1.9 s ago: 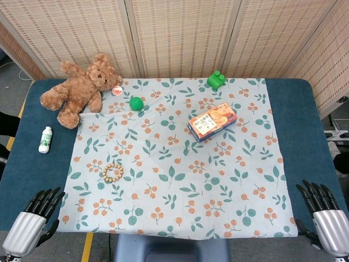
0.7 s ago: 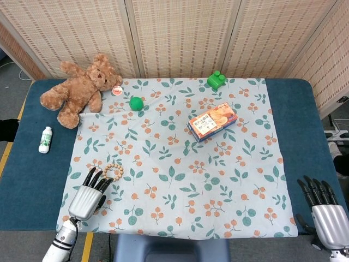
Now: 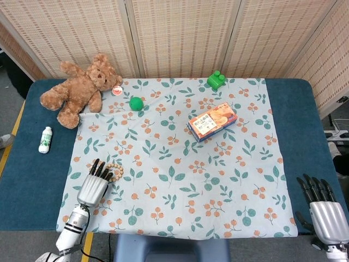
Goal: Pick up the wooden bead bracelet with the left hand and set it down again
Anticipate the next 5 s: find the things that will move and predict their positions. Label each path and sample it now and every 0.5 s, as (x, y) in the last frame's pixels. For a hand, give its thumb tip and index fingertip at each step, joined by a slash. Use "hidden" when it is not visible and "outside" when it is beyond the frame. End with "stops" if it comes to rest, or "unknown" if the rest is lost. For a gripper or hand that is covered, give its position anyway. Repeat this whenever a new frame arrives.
wooden bead bracelet: (113, 172) (113, 172) (109, 174) (104, 171) (99, 156) (98, 163) (100, 141) (95, 140) (98, 146) (102, 152) (106, 155)
left robot hand: (107, 186)/(112, 174) (110, 183)/(115, 175) (109, 181)/(112, 174) (107, 173)/(109, 166) (102, 155)/(100, 142) (96, 156)/(99, 156) (99, 136)/(108, 143) (91, 134)/(104, 146) (94, 141)/(106, 153) (99, 147)/(108, 160) (102, 151)/(111, 163)
right robot hand: (296, 211)/(297, 177) (293, 213)/(293, 180) (293, 215)/(292, 180) (293, 216)/(293, 181) (292, 217)/(292, 182) (291, 218)/(290, 183) stops

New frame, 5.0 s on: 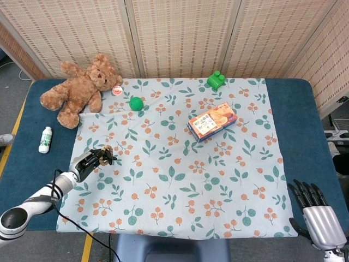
wooden bead bracelet: (106, 155) (107, 156) (108, 156) (111, 159) (112, 158) (112, 159) (110, 158) (107, 160) (110, 167) (119, 175) (127, 181)
left robot hand: (102, 151)/(111, 163) (104, 151)/(113, 163) (102, 147)/(118, 164) (107, 154)/(119, 166) (108, 154)/(120, 166) (109, 154)/(120, 167) (108, 153)/(121, 164) (111, 166)/(117, 164) (115, 184)/(117, 170) (121, 195)/(126, 177) (125, 193)/(132, 178)

